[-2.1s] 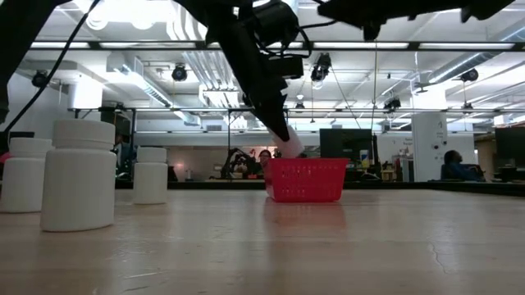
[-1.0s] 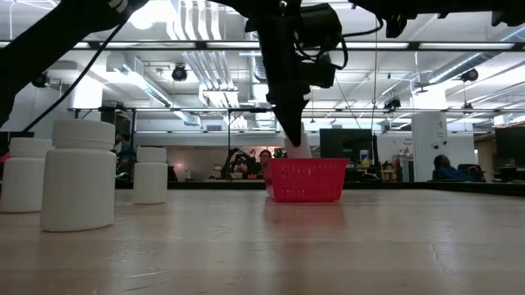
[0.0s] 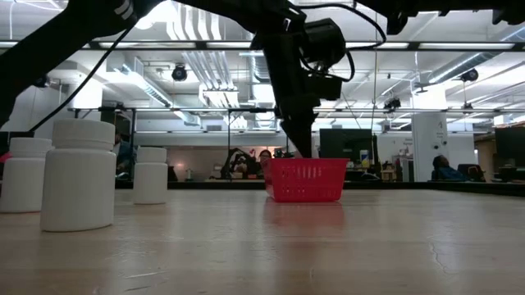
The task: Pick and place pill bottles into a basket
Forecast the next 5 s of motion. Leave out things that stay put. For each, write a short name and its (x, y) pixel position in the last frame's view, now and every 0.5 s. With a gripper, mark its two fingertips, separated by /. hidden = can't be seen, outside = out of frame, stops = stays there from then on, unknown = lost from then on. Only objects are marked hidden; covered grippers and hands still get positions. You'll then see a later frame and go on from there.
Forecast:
robot's left gripper: (306, 157)/(307, 160) (307, 156)/(310, 160) (306, 157)/(309, 160) (306, 156)/(309, 161) (298, 130)/(299, 132) (252, 128)/(250, 129) (209, 84)/(205, 79) (188, 86)/(183, 81) (172, 110)/(168, 110) (151, 126)/(150, 127) (156, 143)/(153, 143)
robot's right gripper: outside outside outside outside outside outside outside outside (423, 3)/(423, 3) stops

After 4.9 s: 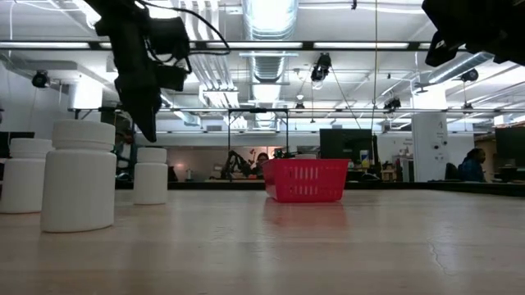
robot's left gripper: (157, 139)/(154, 139) (152, 151)/(149, 152) (156, 160)/(154, 160) (156, 173)/(153, 174) (159, 171)/(158, 171) (156, 172)/(154, 173) (147, 172)/(145, 173) (154, 169)/(152, 169) (138, 171)/(135, 171) stops

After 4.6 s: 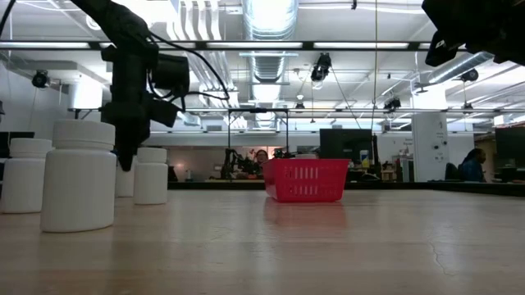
white pill bottle: (126, 176) (126, 176) (139, 170) (177, 150) (238, 114) (270, 117) (284, 130) (281, 146) (278, 157) (281, 157) (277, 172)
robot's left gripper: (134, 170)/(131, 170) (135, 170)/(132, 171) (141, 164)/(139, 164) (185, 146)/(183, 145) (246, 105)/(243, 103) (270, 113)/(267, 112) (287, 123)/(285, 124) (281, 141)/(279, 143) (280, 147)/(278, 149) (283, 147)/(282, 149) (279, 154)/(278, 157)

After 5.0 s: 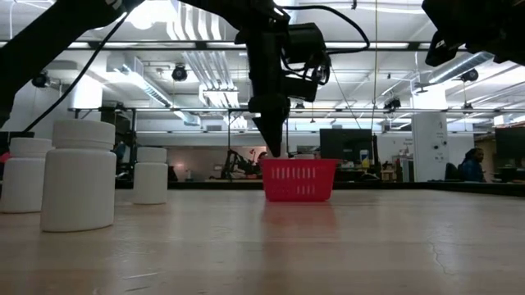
white pill bottle: (151, 176) (151, 176) (151, 176) (151, 176) (151, 176) (151, 176) (151, 176) (151, 176) (151, 176) (165, 184) (203, 192)
robot's left gripper: (279, 154)/(278, 157) (282, 152)/(280, 157) (281, 152)/(280, 157) (284, 120)/(282, 125) (252, 111)/(250, 114) (208, 137)/(200, 141) (206, 113)/(196, 112) (187, 130)/(173, 128) (161, 147)/(145, 148) (165, 159)/(150, 161) (172, 157)/(161, 158)

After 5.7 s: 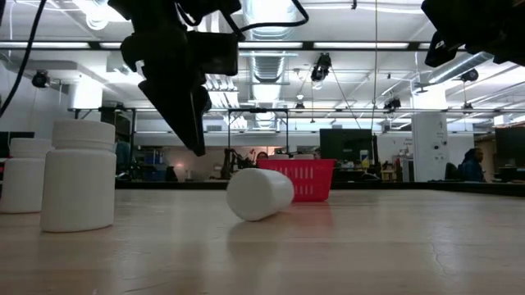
white pill bottle: (259, 193) (319, 196) (356, 196) (391, 197) (456, 198) (507, 198) (523, 197) stops
white pill bottle: (27, 176) (27, 176) (27, 176) (27, 176) (27, 176) (27, 176) (27, 176) (26, 176) (32, 173) (82, 156) (166, 135)
robot's left gripper: (206, 153)/(199, 148) (155, 132)/(138, 123) (87, 114)/(59, 102) (56, 132)/(28, 124) (63, 132)/(34, 120) (60, 133)/(30, 121) (55, 148)/(20, 135) (49, 171)/(12, 161) (40, 171)/(21, 165) (102, 147)/(88, 142) (202, 121)/(194, 118)

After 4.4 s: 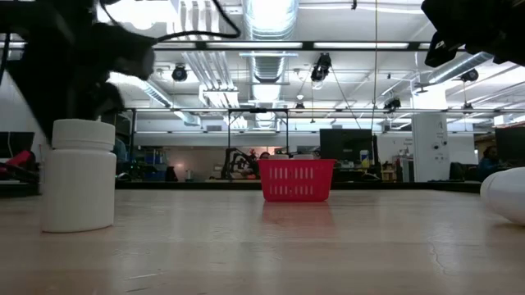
white pill bottle: (523, 197) (523, 197) (523, 197) (490, 197) (445, 197) (433, 197) (443, 197) (469, 198) (501, 198) (503, 198) (465, 198)
white pill bottle: (65, 161) (149, 139) (234, 117) (267, 126) (286, 143) (298, 149) (306, 149) (310, 152) (306, 164) (305, 169) (307, 171)
robot's left gripper: (83, 153)/(67, 146) (186, 124)/(178, 120) (244, 115)/(238, 114) (284, 115)/(279, 115) (292, 134)/(287, 135) (299, 146)/(294, 147) (311, 144)/(307, 146) (312, 151)/(308, 153) (305, 164)/(300, 168) (308, 164)/(304, 168) (309, 166)/(305, 170)

